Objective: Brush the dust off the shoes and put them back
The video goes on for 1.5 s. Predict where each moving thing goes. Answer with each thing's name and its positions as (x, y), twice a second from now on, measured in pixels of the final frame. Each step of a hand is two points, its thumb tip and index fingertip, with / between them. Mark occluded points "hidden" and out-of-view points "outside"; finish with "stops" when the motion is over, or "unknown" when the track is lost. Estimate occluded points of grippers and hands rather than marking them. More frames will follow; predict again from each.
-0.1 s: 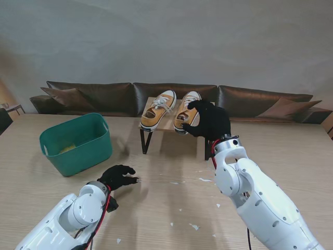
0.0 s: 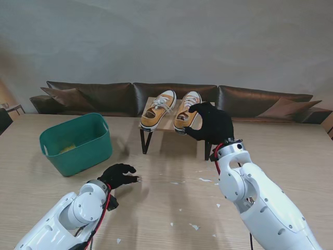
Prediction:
left black-gloved robot hand: (139, 179)/(135, 171) (144, 174)/(141, 163) (148, 169)/(146, 157) (148, 168)/(146, 156)
right black-gloved robot hand: (184, 129)/(189, 110) (189, 151)/(192, 134) (192, 169)/(194, 153) (189, 171)/(191, 157)

